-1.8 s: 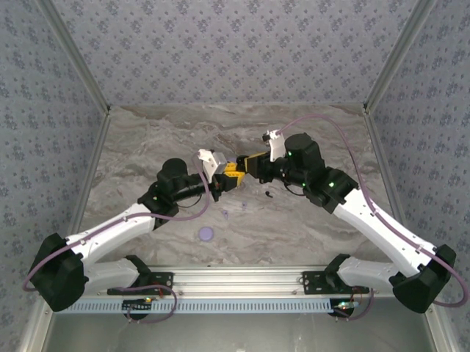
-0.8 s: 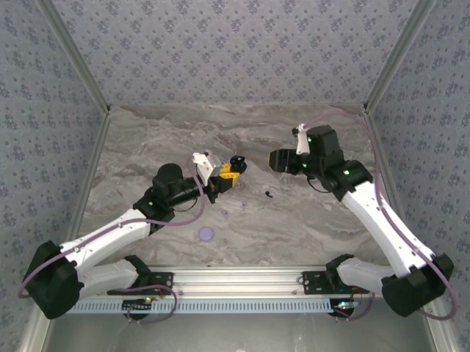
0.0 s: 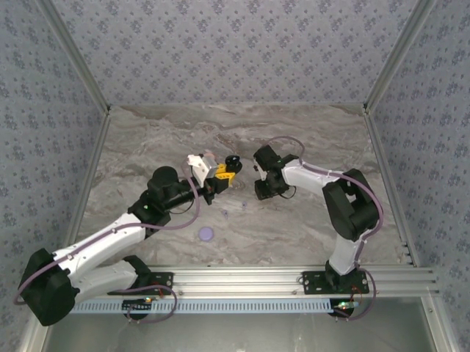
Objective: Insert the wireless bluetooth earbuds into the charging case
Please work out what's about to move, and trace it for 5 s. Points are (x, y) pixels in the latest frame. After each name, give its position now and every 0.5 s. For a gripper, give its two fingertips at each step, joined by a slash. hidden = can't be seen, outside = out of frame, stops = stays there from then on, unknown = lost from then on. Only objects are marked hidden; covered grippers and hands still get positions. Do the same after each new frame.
black charging case: (234, 164) (233, 164) (233, 163) (238, 156) (240, 150) (242, 144) stops
robot's left gripper: (231, 170)/(233, 173) (230, 170)/(232, 173) (230, 169)/(232, 173) (236, 162)/(238, 165) (241, 149)/(244, 153) stops
robot's right gripper: (262, 194)/(271, 192) (265, 193)/(270, 191) (268, 176)/(272, 176) (268, 131)/(271, 132) (253, 133)/(255, 134) (248, 135)/(250, 136) stops

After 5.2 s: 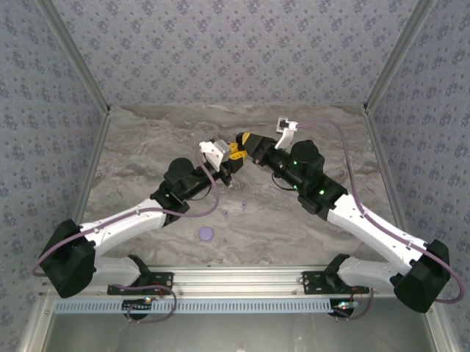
robot's right gripper: (245, 135)/(248, 136) (247, 138)/(251, 139) (247, 138)/(251, 140) (245, 138)/(252, 139) (248, 138)/(259, 140) (254, 138)/(267, 136) (244, 146)/(257, 144) (242, 146)/(254, 143) stops

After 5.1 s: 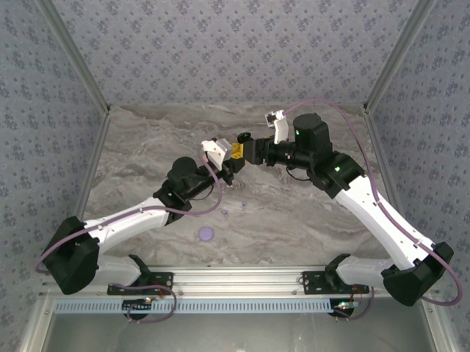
black charging case: (245, 142) (246, 142) (246, 142) (250, 146) hidden hidden hidden hidden (206, 179) stops
robot's left gripper: (244, 148)/(247, 150) (244, 148)/(247, 151) (245, 148)/(248, 151) (247, 152)/(249, 155) (251, 161)/(253, 165) (251, 160)/(252, 163) (231, 155)/(233, 157) (206, 180)/(208, 180) (202, 185)/(208, 184) (190, 174)/(202, 172) (162, 168)/(182, 166)
robot's right gripper: (240, 147)/(251, 145) (240, 148)/(250, 146) (239, 149)/(249, 146) (263, 139)/(281, 133) (240, 154)/(252, 147) (243, 159)/(255, 149) (264, 154)/(285, 145) (275, 153)/(295, 150) (272, 156)/(292, 154) (249, 184)/(269, 167) (211, 220)/(229, 204)

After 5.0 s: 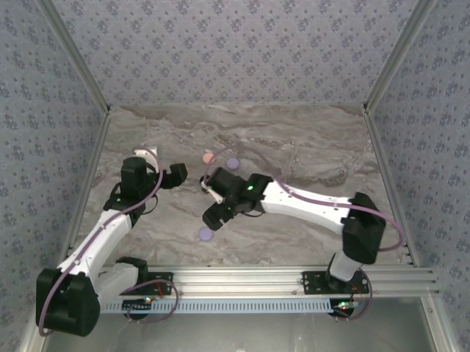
purple charging case: (206, 234) (206, 234) (206, 234) (208, 234) hidden hidden hidden hidden hidden (230, 165) (233, 160)
robot's left gripper: (162, 168)/(183, 166) (129, 177)/(152, 167) (128, 181)/(151, 170) (128, 181)/(151, 170) (141, 179)/(161, 171) (186, 171)/(198, 169) (215, 174)/(225, 176) (226, 173)/(232, 175) (229, 173)/(232, 174) (225, 167)/(227, 169) (229, 163)/(230, 166)
robot's right gripper: (211, 219)/(229, 203) (204, 237)/(219, 222) (201, 241)/(214, 225) (205, 238)/(214, 227) (213, 229)/(221, 218) (233, 187)/(240, 175) (231, 179)/(237, 166) (230, 180)/(236, 167) (230, 180)/(238, 163) (248, 173)/(266, 148) (242, 166)/(258, 146)

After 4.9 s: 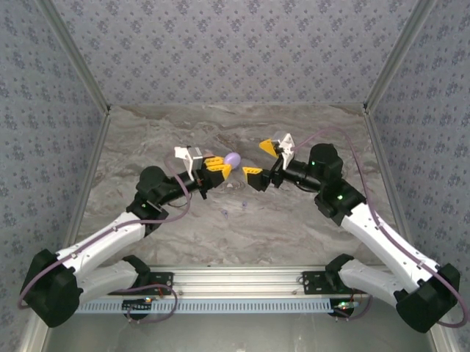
purple charging case: (232, 161) (234, 159) (231, 160) (228, 161) (220, 166) (211, 170) (211, 170) (213, 169) (223, 168) (227, 168) (231, 167)
robot's left gripper: (228, 162)/(229, 165) (230, 162)/(232, 164) (232, 163)/(233, 166) (223, 165)/(225, 169) (209, 174)/(211, 178) (208, 175)/(210, 178) (208, 174)/(210, 177) (209, 174)/(211, 177) (220, 172)/(222, 175) (230, 172)/(231, 175) (233, 172)/(235, 175)
robot's right gripper: (244, 168)/(260, 146) (238, 158)/(254, 138) (238, 150)/(253, 131) (255, 152)/(272, 140) (242, 200)/(255, 196) (239, 205)/(251, 201) (242, 204)/(248, 202) (244, 202)/(248, 200) (252, 163)/(256, 162) (244, 158)/(247, 156) (239, 160)/(242, 158)

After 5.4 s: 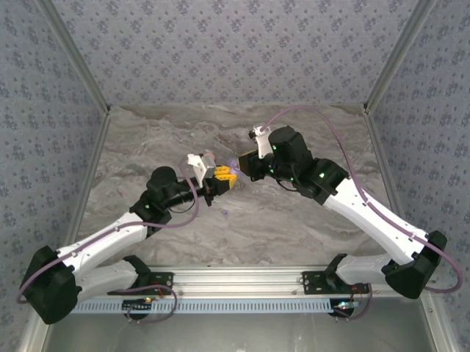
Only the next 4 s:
purple charging case: (235, 167) (235, 167) (234, 167) (235, 167) (228, 161) (197, 162) (189, 166) stops
purple earbud: (239, 169) (239, 169) (238, 170) (236, 170) (231, 163) (199, 164) (191, 168) stops
robot's left gripper: (234, 172)/(235, 175) (234, 172)/(235, 175) (233, 172)/(235, 175) (233, 171)/(235, 174) (225, 165)/(227, 168) (195, 168)/(198, 170) (185, 174)/(188, 176) stops
robot's right gripper: (239, 159)/(243, 158) (240, 160)/(244, 158) (239, 161)/(243, 160) (236, 164)/(243, 161) (248, 157)/(265, 152) (233, 201)/(246, 197) (220, 211)/(231, 206) (222, 214)/(230, 209) (224, 213)/(228, 210)

